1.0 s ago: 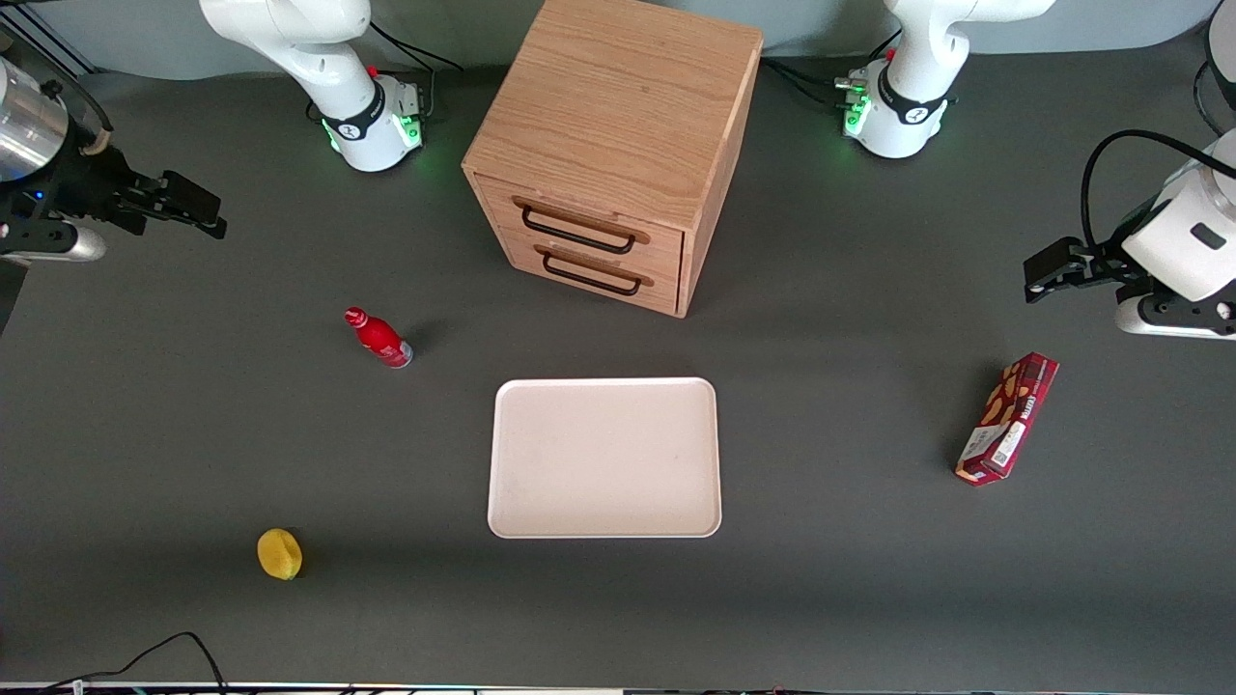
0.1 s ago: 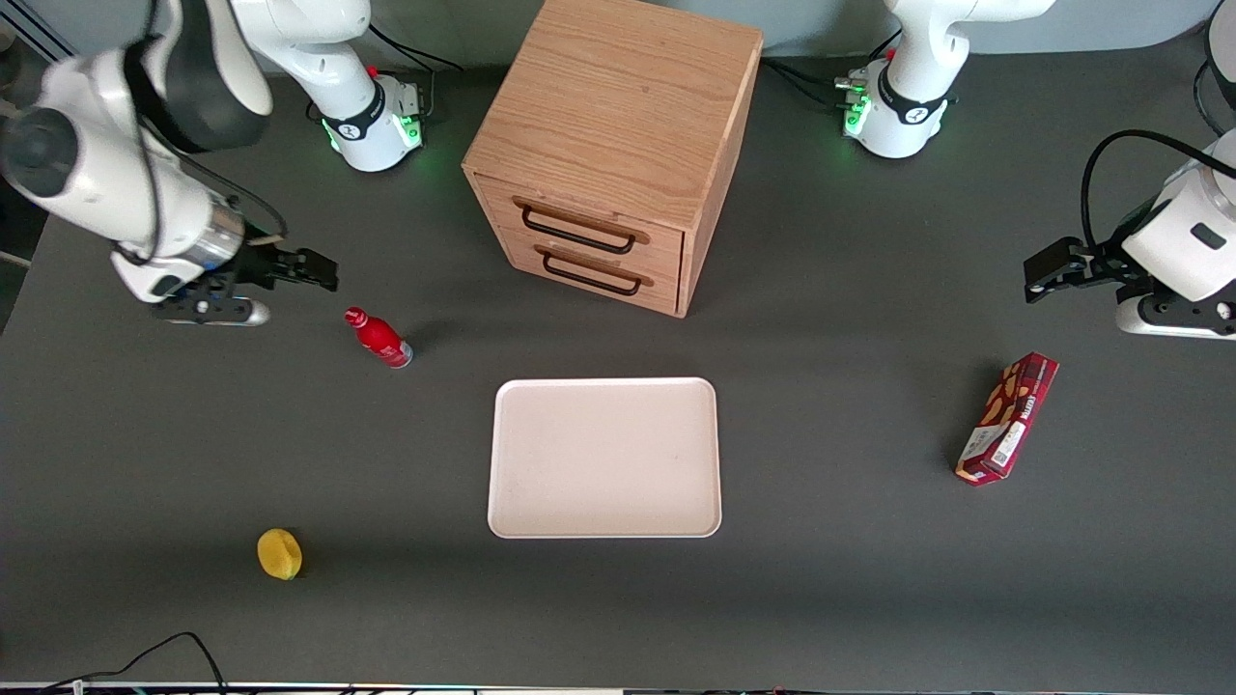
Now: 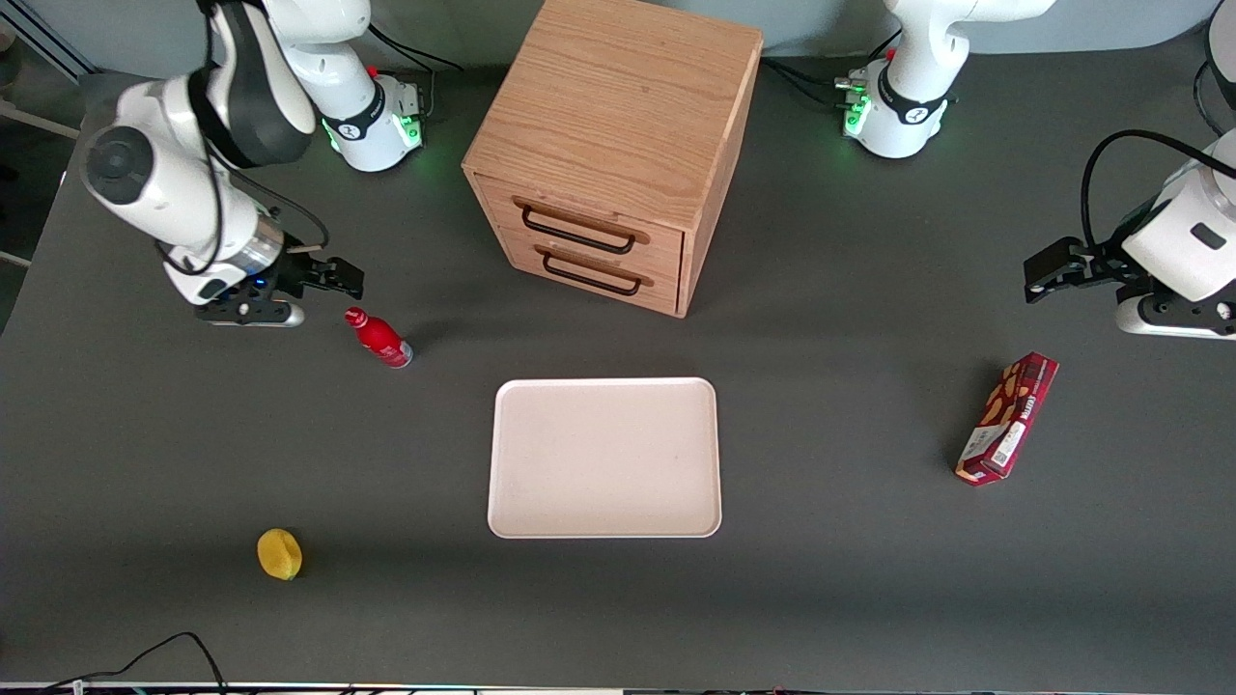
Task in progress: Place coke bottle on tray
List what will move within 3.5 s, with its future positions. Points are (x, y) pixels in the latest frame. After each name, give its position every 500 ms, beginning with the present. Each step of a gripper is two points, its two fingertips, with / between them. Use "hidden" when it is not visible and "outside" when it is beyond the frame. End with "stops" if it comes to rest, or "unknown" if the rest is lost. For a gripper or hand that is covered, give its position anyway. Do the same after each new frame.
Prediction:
red coke bottle: (380, 338) (380, 338) (380, 338) (373, 337) (345, 330) (344, 345) (416, 406) (488, 466)
gripper: (304, 293)/(359, 294) (329, 312)/(380, 313) (340, 322)/(382, 323) (354, 325)/(371, 326) (303, 312)/(325, 311) (308, 336)/(332, 337) (474, 449)/(493, 458) (490, 473)/(517, 486)

